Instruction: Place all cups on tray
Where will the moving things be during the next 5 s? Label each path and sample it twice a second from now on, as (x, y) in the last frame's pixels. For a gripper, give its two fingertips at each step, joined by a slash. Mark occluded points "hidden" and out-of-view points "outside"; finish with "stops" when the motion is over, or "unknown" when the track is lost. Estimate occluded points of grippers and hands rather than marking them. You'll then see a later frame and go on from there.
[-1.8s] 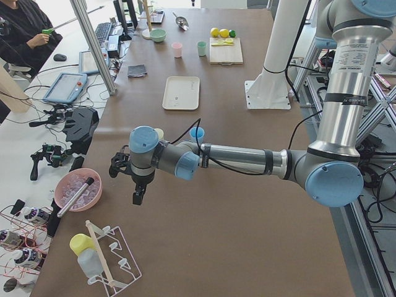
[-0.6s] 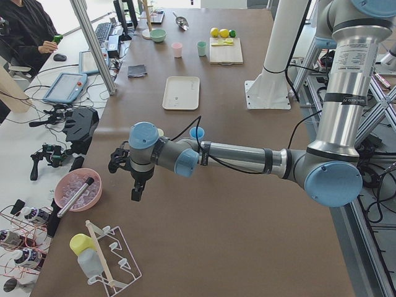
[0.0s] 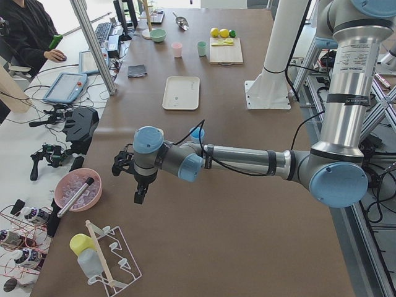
robot's left gripper: (141, 201)/(148, 181) (141, 203)/(149, 183) (141, 202)/(149, 182) (141, 199)/(148, 179) (145, 182)/(148, 162) (155, 161)/(156, 143) (162, 152)/(162, 135) (163, 151)/(164, 134) (170, 147)/(171, 130) stops
robot's right gripper: (192, 8)/(192, 3) (191, 7)/(191, 2) (190, 7)/(191, 2) (189, 8)/(189, 5) (186, 16)/(187, 12) (190, 29)/(190, 25) (197, 39)/(197, 34) (201, 45)/(201, 40) (202, 47)/(202, 42) (203, 49)/(203, 47) (201, 43)/(201, 43)

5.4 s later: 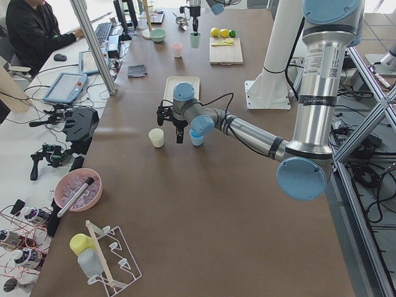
blue cup: (197, 136) (197, 136) (197, 136) (193, 129) (189, 119) (186, 108) (182, 96) (183, 94) (185, 92) (186, 94) (188, 95)
green cup: (195, 40) (193, 44) (190, 48) (191, 54) (192, 59) hidden hidden hidden hidden hidden hidden
robot's left gripper: (179, 143)/(179, 127) (189, 144)/(190, 129) (194, 147)/(195, 133) (195, 142)/(196, 139) (190, 126)/(190, 126) (184, 106)/(184, 106) (183, 100)/(183, 100) (185, 97)/(185, 96) (186, 97)/(186, 97) stops
robot's right gripper: (196, 40)/(196, 40) (192, 41)/(192, 41) (191, 47)/(191, 47) (191, 52)/(191, 52) (193, 60)/(193, 59) (192, 70)/(192, 70) (190, 77)/(190, 77) (185, 71)/(187, 67) (175, 50)/(178, 45) (174, 39)/(176, 33) (175, 39)/(177, 33)

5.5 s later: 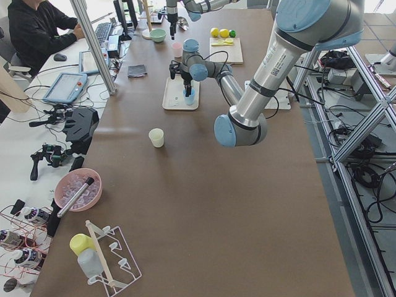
pale yellow cup: (157, 137) (157, 137) (157, 137) (157, 137) (157, 137) (157, 137) (157, 137) (156, 133) (155, 126) (154, 120) (157, 109)
pink cup: (177, 50) (177, 50) (177, 50) (177, 50) (175, 50) (173, 52) (173, 57) (173, 62) (173, 65) (173, 69) hidden
robot's left gripper: (186, 97)/(185, 86) (182, 95)/(181, 84) (178, 93)/(178, 81) (168, 95)/(169, 83) (157, 111)/(161, 99) (149, 133)/(155, 121) (146, 145)/(152, 132) (150, 148)/(155, 135) (153, 146)/(156, 138) (151, 127)/(151, 126) (151, 107)/(151, 107)
robot's right gripper: (174, 43)/(175, 37) (176, 47)/(177, 41) (179, 50)/(180, 45) (179, 50)/(179, 50) (175, 46)/(175, 46) (175, 54)/(175, 54) (175, 59)/(175, 58) (175, 61)/(175, 61) (174, 65)/(174, 65) (175, 68)/(175, 68) (176, 74)/(177, 74)

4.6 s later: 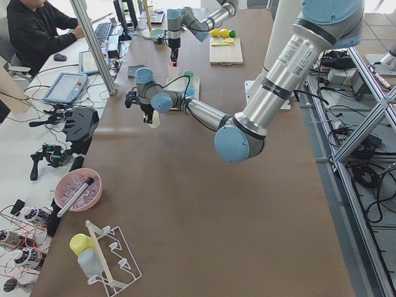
pale yellow cup: (153, 119) (158, 108) (163, 96) (167, 92) (172, 93) (176, 95) stops
pink cup: (173, 69) hidden hidden hidden hidden hidden hidden hidden (173, 79) stops
robot's left gripper: (151, 123)/(151, 123) (152, 106)/(152, 105) (161, 97)/(161, 97) (170, 96)/(170, 96) (176, 97)/(176, 96) (171, 97)/(171, 90) (149, 102)/(152, 90) (135, 130)/(142, 117) (137, 170)/(144, 154) (149, 193)/(156, 174) (157, 201)/(163, 180)
robot's right gripper: (175, 69)/(175, 69) (177, 75)/(177, 75) (175, 76)/(176, 75) (166, 67)/(169, 62) (163, 57)/(166, 52) (161, 49)/(164, 45) (162, 37)/(165, 33) (170, 31)/(171, 26) (180, 20)/(180, 15) (193, 10)/(192, 5) (196, 8)/(195, 3)

